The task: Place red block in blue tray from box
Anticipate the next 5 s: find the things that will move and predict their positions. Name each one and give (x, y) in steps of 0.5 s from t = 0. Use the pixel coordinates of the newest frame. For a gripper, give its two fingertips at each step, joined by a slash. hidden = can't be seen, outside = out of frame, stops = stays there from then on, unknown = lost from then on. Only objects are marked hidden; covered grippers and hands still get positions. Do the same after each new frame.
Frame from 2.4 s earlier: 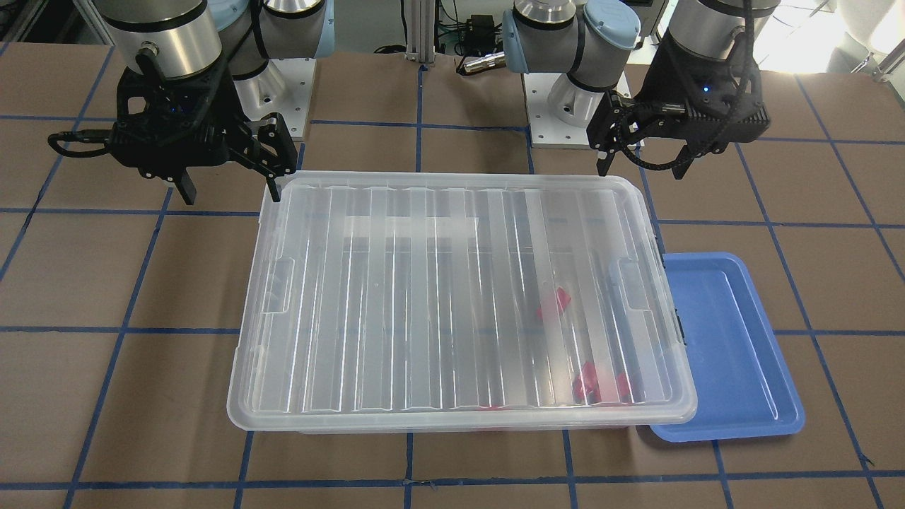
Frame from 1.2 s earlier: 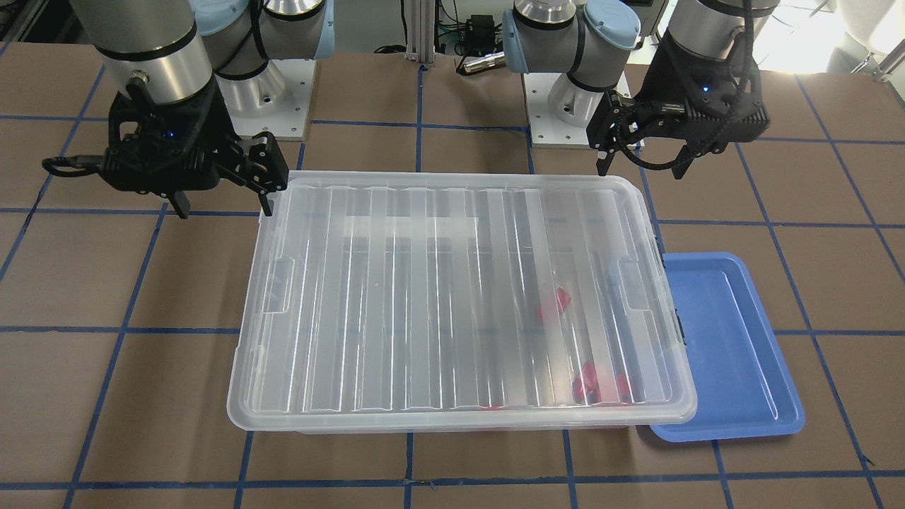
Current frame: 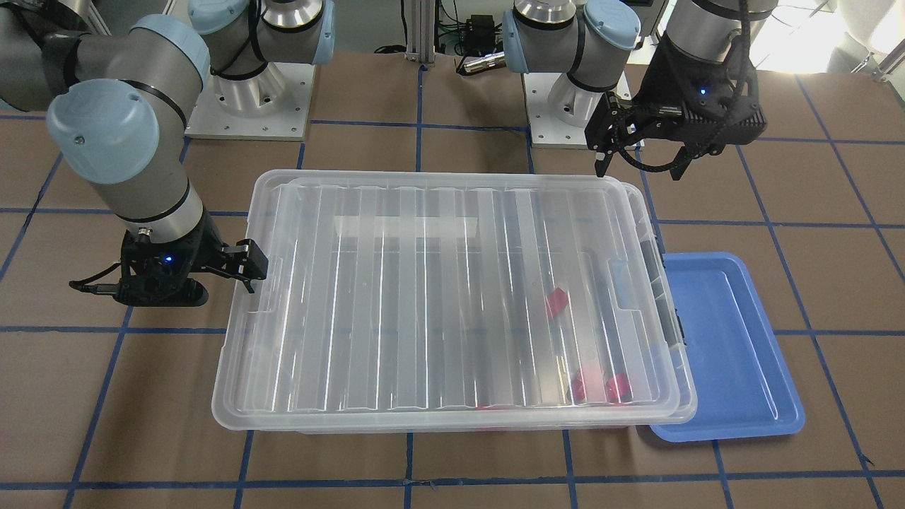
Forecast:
clear plastic box lid: (445, 294) (393, 294) (341, 294) (313, 294) (308, 293) stops
robot's left gripper: (669, 178)/(602, 174) (669, 178)/(602, 174) (667, 181)/(600, 177) (644, 213)/(581, 209) (610, 249)/(551, 242) (588, 274)/(536, 268) (579, 285)/(530, 281) (577, 293)/(529, 290) (576, 303)/(529, 301) (580, 315)/(532, 312) (576, 316)/(533, 312)
robot's right gripper: (250, 286)/(186, 287) (202, 291)/(136, 291) (138, 292)/(69, 293) (105, 288)/(34, 288) (100, 286)/(28, 288) (102, 216)/(19, 217) (203, 179)/(126, 174) (262, 183)/(187, 178) (267, 190)/(193, 185) stops

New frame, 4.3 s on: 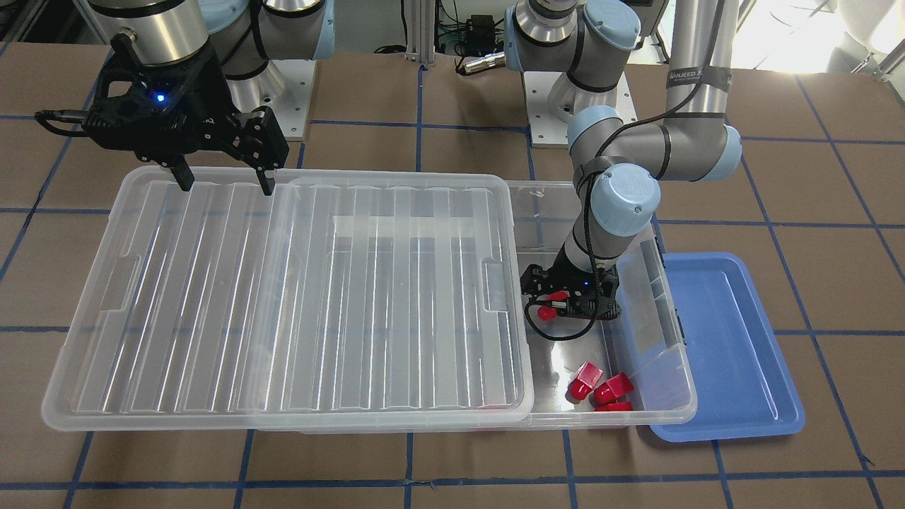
clear plastic box lid: (303, 293) (303, 293) (303, 293) (303, 293) (303, 293) (303, 293) (303, 293) (303, 293) (314, 293) (358, 295) (404, 295)
red block: (554, 303) (554, 303) (554, 303) (557, 305) (567, 305) (610, 295) (690, 278) (706, 305) (715, 325) (702, 325) (697, 325)
robot's left gripper: (578, 312)/(530, 309) (579, 315)/(531, 312) (571, 317)/(536, 314) (567, 318)/(540, 315) (566, 318)/(548, 316) (606, 295)/(586, 294) (716, 275)/(695, 274) (732, 316)/(714, 314) (718, 333)/(700, 331) (760, 330)/(715, 327) (774, 287)/(717, 287)
robot's right gripper: (267, 190)/(193, 186) (267, 191)/(193, 186) (266, 191)/(192, 187) (250, 194)/(174, 192) (159, 202)/(79, 205) (55, 206)/outside (69, 238)/(0, 244) (89, 262)/(25, 268) (105, 264)/(42, 271) (147, 269)/(85, 275) (207, 271)/(145, 276)

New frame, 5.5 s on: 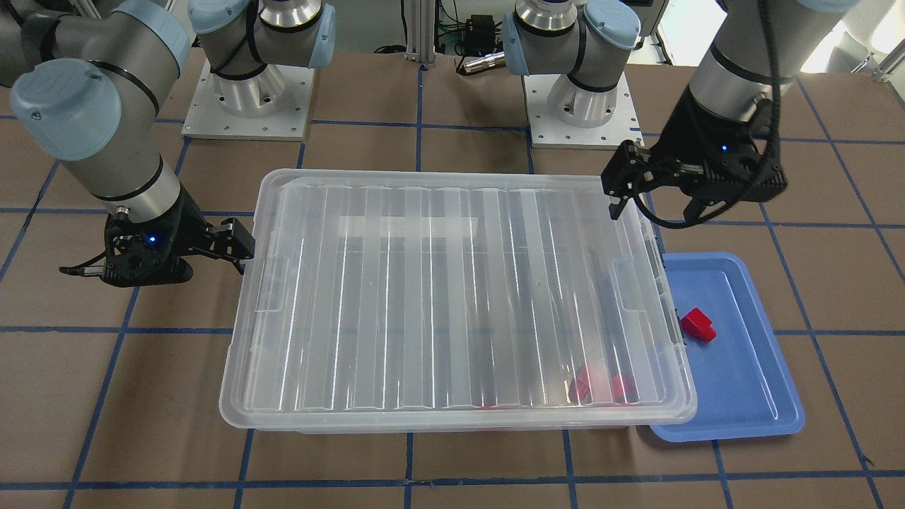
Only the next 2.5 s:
robot's left gripper: (685, 222)/(618, 217) (647, 206)/(581, 202) stops
robot's right gripper: (241, 269)/(180, 274) (227, 257)/(159, 262) (243, 189)/(166, 190) (263, 183)/(186, 184) stops

